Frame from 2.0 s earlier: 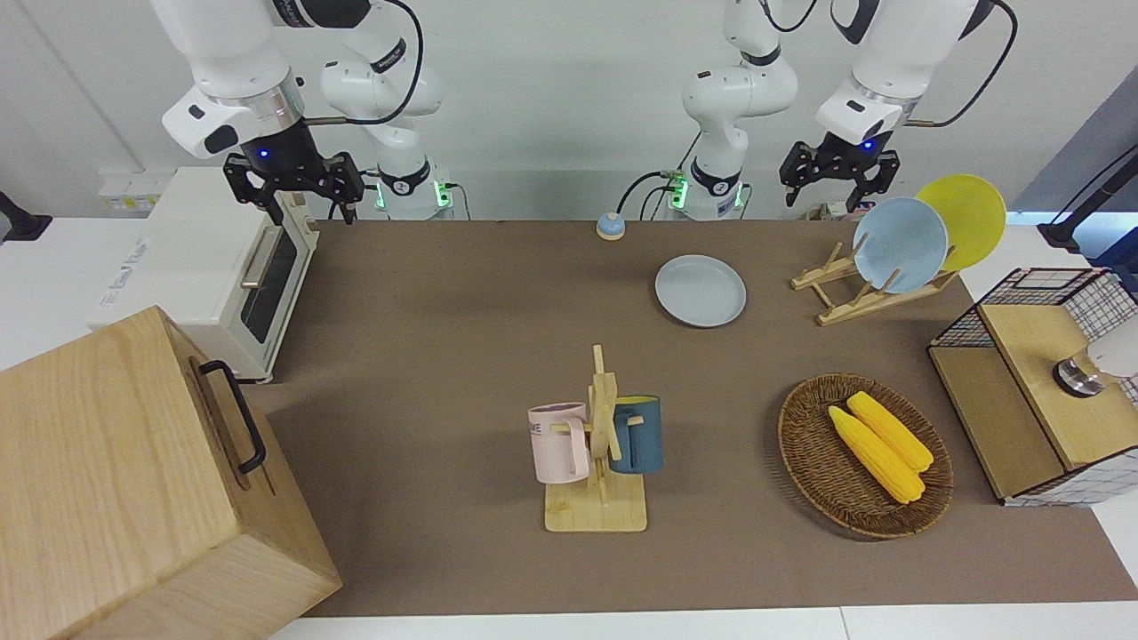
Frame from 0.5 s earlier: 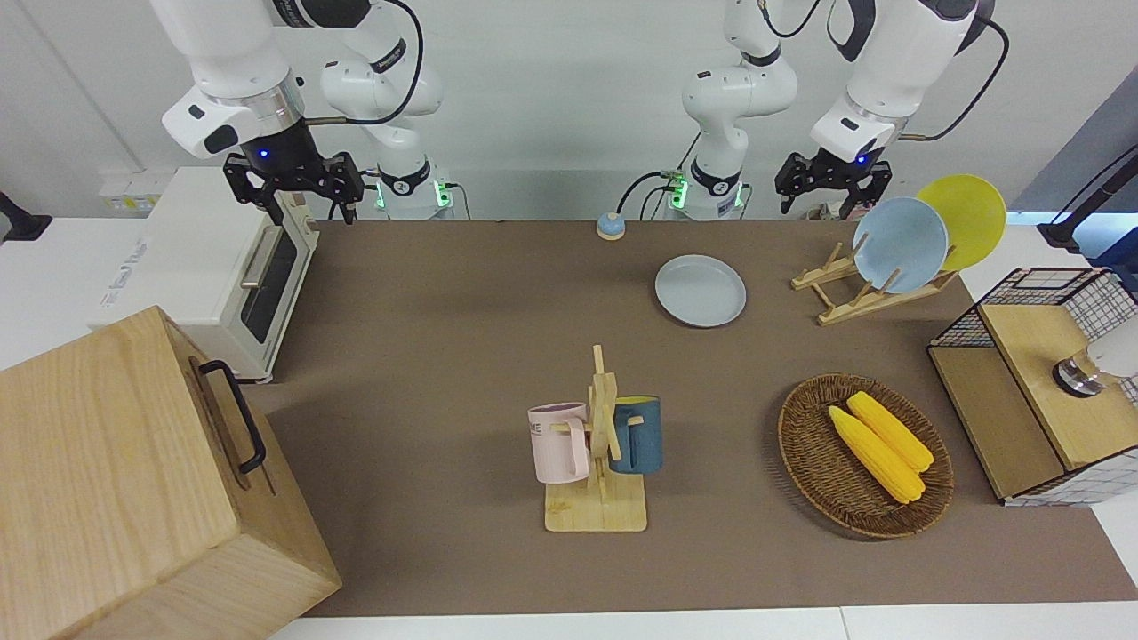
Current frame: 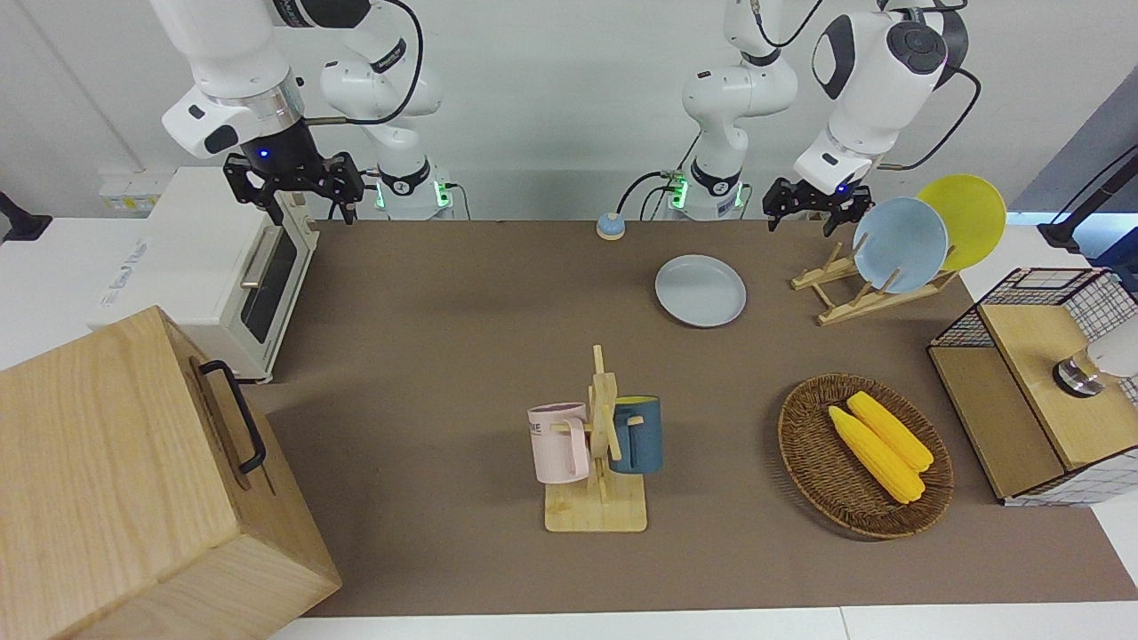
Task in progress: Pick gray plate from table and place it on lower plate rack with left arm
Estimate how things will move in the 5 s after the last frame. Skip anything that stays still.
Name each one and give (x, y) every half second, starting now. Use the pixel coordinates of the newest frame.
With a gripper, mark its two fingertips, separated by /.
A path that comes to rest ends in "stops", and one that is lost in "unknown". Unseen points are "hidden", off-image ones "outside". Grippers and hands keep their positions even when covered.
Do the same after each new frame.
gray plate: (701, 290) (701, 290) (701, 290) (701, 290) (701, 290) (701, 290) (700, 290) (698, 291) (699, 288) (705, 275) (712, 261)
robot's left gripper: (773, 227)/(824, 232) (762, 250)/(810, 254) (745, 266)/(790, 270) (729, 273)/(772, 278) (721, 289)/(763, 294) (717, 296)/(758, 301) (721, 300)/(750, 304) (733, 302)/(738, 303) (733, 302)/(738, 302) (740, 286)/(744, 286) (751, 262)/(754, 262)

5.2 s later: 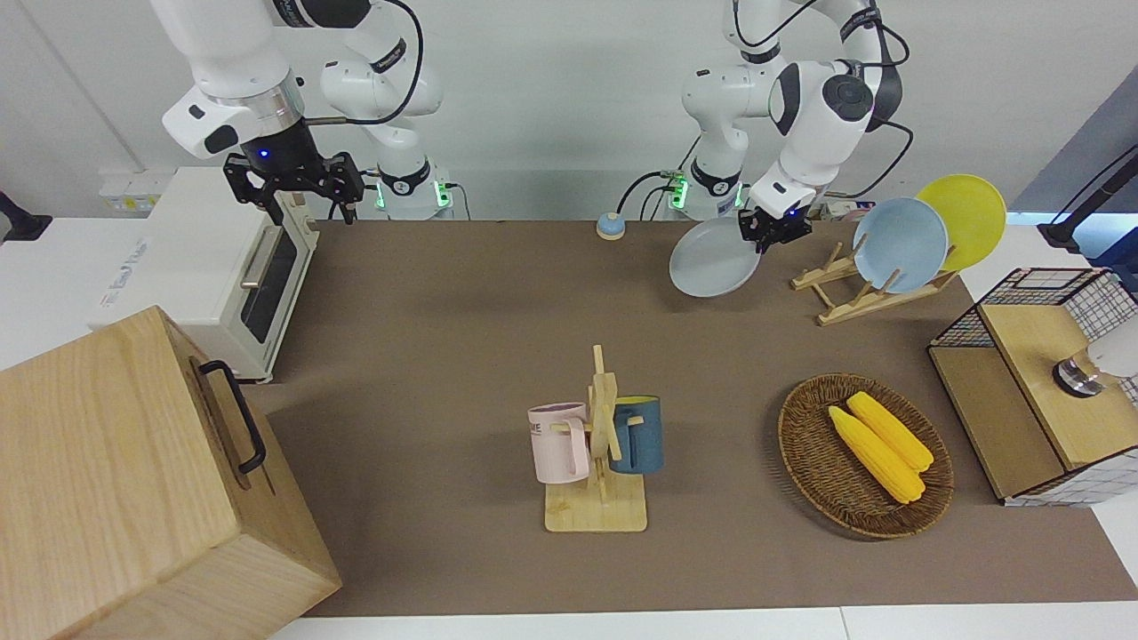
gray plate: (715, 256) (739, 223) (763, 203) (806, 196) (839, 194) (847, 203) (845, 220) (848, 237) (851, 250) (845, 260) (841, 269)
robot's left gripper: (758, 250)/(760, 250) (786, 213)/(789, 214) (812, 187)/(815, 187) (851, 173)/(854, 173) (883, 151)/(886, 149) (873, 161)/(875, 158) (871, 177)/(874, 174) (871, 197)/(873, 195) (871, 209)/(873, 207) (863, 219)/(865, 217) (858, 232)/(860, 229)

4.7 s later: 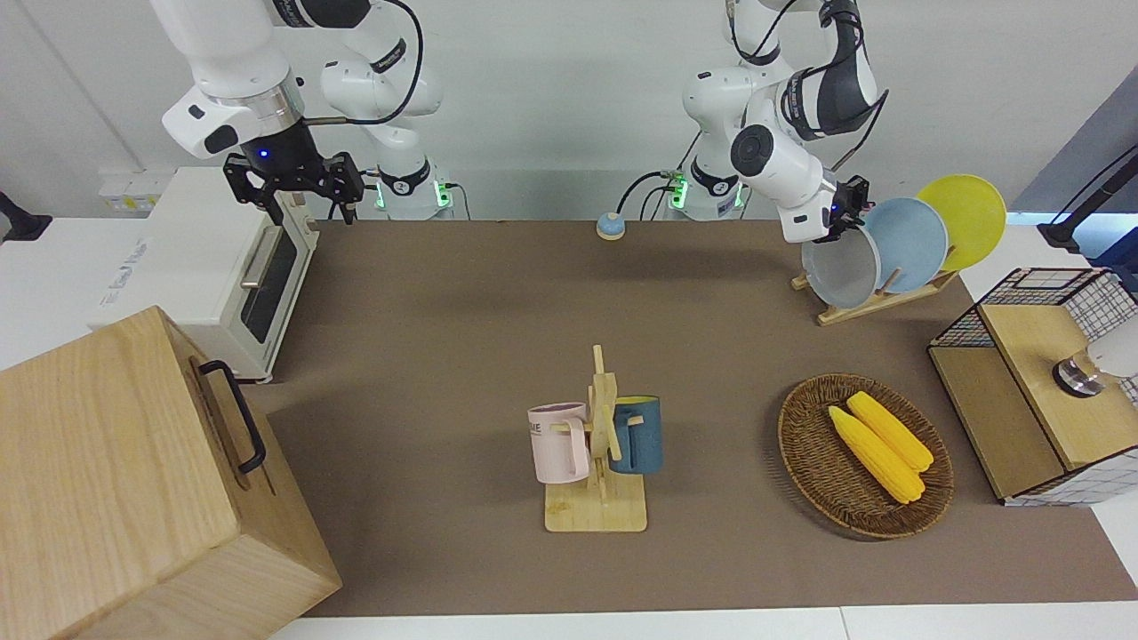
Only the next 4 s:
robot's left gripper: (857, 226)/(859, 224) (858, 236)/(863, 230) (844, 249)/(875, 215) (832, 250)/(866, 210) (787, 228)/(827, 190) (736, 216)/(782, 187) (699, 199)/(752, 186) (733, 201)/(789, 199) (764, 205)/(821, 205)

